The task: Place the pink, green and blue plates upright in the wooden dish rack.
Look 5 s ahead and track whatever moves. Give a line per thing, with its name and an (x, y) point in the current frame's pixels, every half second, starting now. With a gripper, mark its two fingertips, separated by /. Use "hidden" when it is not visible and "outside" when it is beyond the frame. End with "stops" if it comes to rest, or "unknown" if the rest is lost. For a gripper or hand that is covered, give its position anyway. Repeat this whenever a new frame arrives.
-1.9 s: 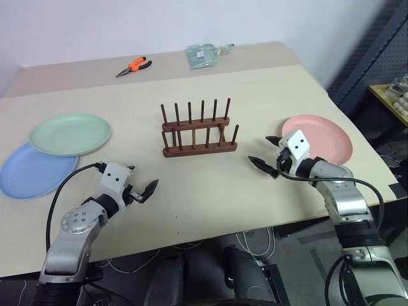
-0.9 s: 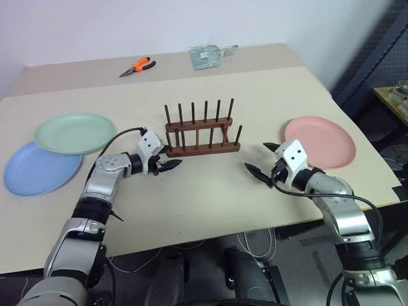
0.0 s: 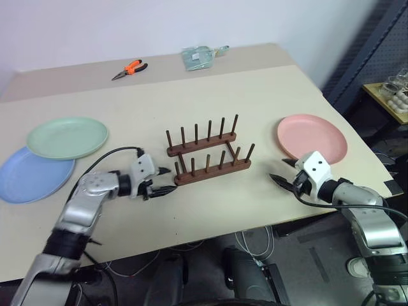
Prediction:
wooden dish rack: (208, 152) (208, 146) (208, 140) stops
pink plate: (317, 141) (317, 141) (317, 141) (317, 141) (304, 110) (260, 82) (248, 88) (245, 101) (246, 106) (247, 111) (245, 112)
green plate: (72, 135) (72, 135) (72, 135) (72, 135) (72, 135) (72, 135) (72, 135) (73, 134) (74, 133) (75, 132) (124, 96)
left gripper: (171, 171)/(177, 187) (175, 167)/(181, 178) (179, 164)/(185, 169) (198, 171)/(202, 172) (202, 170)/(206, 172) (197, 168)/(200, 169) (195, 170)/(198, 171) (167, 165)/(170, 167) (120, 155)/(124, 157) (74, 145)/(78, 148) (97, 109)/(99, 113)
right gripper: (269, 174)/(282, 159) (263, 169)/(277, 154) (257, 164)/(272, 149) (288, 162)/(297, 156) (281, 128)/(291, 126) (256, 88)/(264, 88) (251, 84)/(256, 84) (233, 105)/(239, 97) (207, 135)/(214, 113) (181, 164)/(189, 129) (181, 153)/(191, 115)

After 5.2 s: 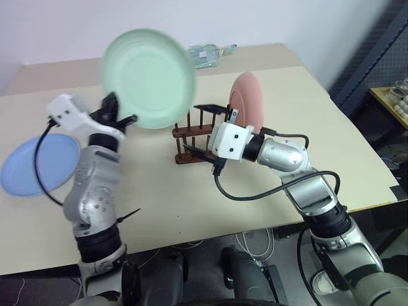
green plate: (149, 78) (183, 80) (195, 74) (211, 78) (212, 97) (212, 115) stops
blue plate: (39, 166) (39, 166) (39, 166) (39, 166) (39, 166) (39, 166) (41, 164) (74, 122) (132, 60) (140, 65) (147, 50)
left gripper: (113, 92)/(115, 96) (128, 87)/(123, 92) (85, 85)/(75, 95) (157, 156)/(170, 162) (131, 146)/(152, 149) (104, 136)/(135, 136) (29, 180)/(34, 184) (47, 145)/(50, 149) (98, 81)/(94, 88) (92, 92)/(86, 99) (36, 137)/(66, 128)
right gripper: (184, 145)/(194, 106) (188, 117)/(186, 112) (192, 109)/(194, 106) (205, 92)/(210, 92) (195, 97)/(212, 77) (186, 103)/(214, 62) (159, 152)/(168, 108) (160, 150)/(167, 108) (152, 131)/(152, 99) (145, 117)/(145, 113) (142, 95)/(146, 91)

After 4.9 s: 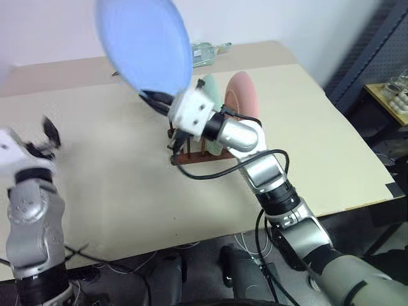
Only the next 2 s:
blue plate: (144, 42) (159, 82) (175, 111) (178, 118) (179, 119)
left gripper: (13, 130)/(45, 116) (127, 165)/(154, 173) (134, 162)/(160, 171) (136, 161)/(162, 170) (127, 160)/(154, 169)
right gripper: (138, 94)/(141, 90) (156, 98)/(166, 94) (164, 108)/(178, 103) (165, 97)/(188, 75) (290, 134)/(314, 119)

